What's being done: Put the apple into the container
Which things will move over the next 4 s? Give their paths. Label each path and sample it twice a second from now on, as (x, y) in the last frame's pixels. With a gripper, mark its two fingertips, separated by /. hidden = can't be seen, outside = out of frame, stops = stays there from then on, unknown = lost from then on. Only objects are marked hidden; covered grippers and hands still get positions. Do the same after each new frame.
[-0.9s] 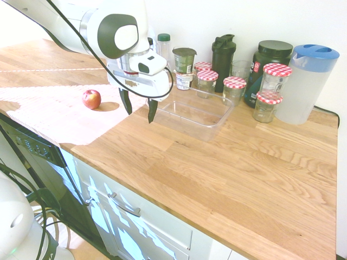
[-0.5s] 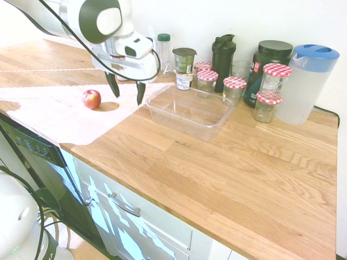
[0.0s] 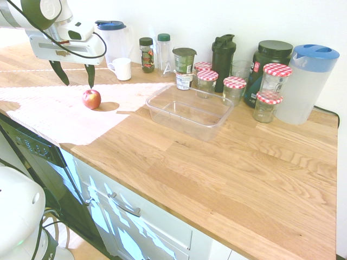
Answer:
red apple: (92, 100) (92, 100) (92, 100) (92, 100) (95, 93) (115, 70) (163, 76) (184, 102) (184, 113)
gripper: (96, 87)/(74, 84) (99, 93)/(77, 92) (105, 97)/(85, 97) (105, 99)/(85, 98) (103, 99)/(87, 98) (127, 67)/(112, 65) (184, 76)/(168, 71) (195, 108)/(180, 102) (196, 117)/(181, 111)

